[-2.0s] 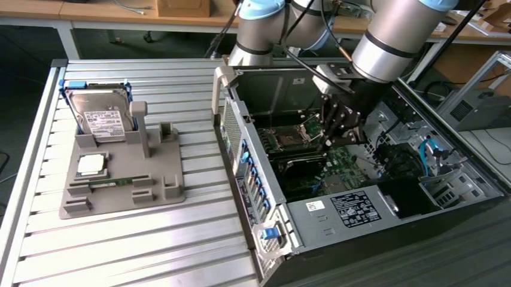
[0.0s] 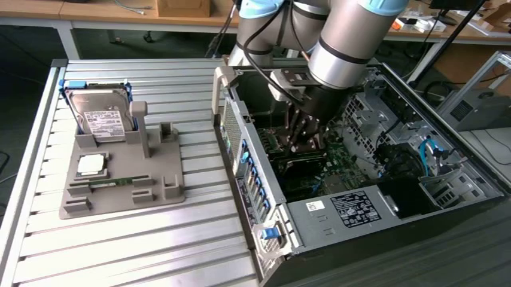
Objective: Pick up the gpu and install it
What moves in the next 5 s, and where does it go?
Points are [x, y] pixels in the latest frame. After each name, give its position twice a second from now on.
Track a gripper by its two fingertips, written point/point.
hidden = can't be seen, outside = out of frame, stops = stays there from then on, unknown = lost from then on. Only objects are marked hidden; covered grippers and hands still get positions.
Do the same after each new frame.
gripper: [288, 154]/[289, 154] [286, 156]/[287, 156] [284, 157]/[284, 157] [282, 158]/[282, 159] [280, 159]/[280, 160] [279, 160]/[280, 160] [279, 161]/[279, 161] [278, 162]/[278, 162] stops

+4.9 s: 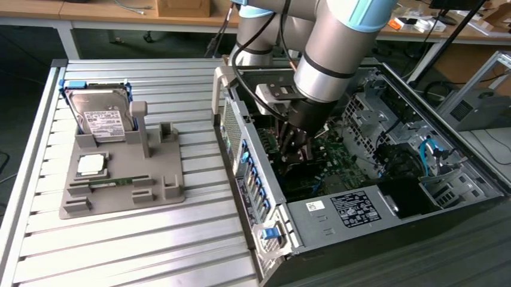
gripper: [277, 165]/[277, 165] [277, 166]/[277, 166] [277, 167]/[277, 168] [277, 167]/[277, 167] [279, 163]/[279, 163] [281, 161]/[281, 161] [291, 159]/[291, 159] [300, 157]/[300, 158] [309, 156]/[309, 156] [319, 154]/[319, 154] [326, 153]/[326, 153]

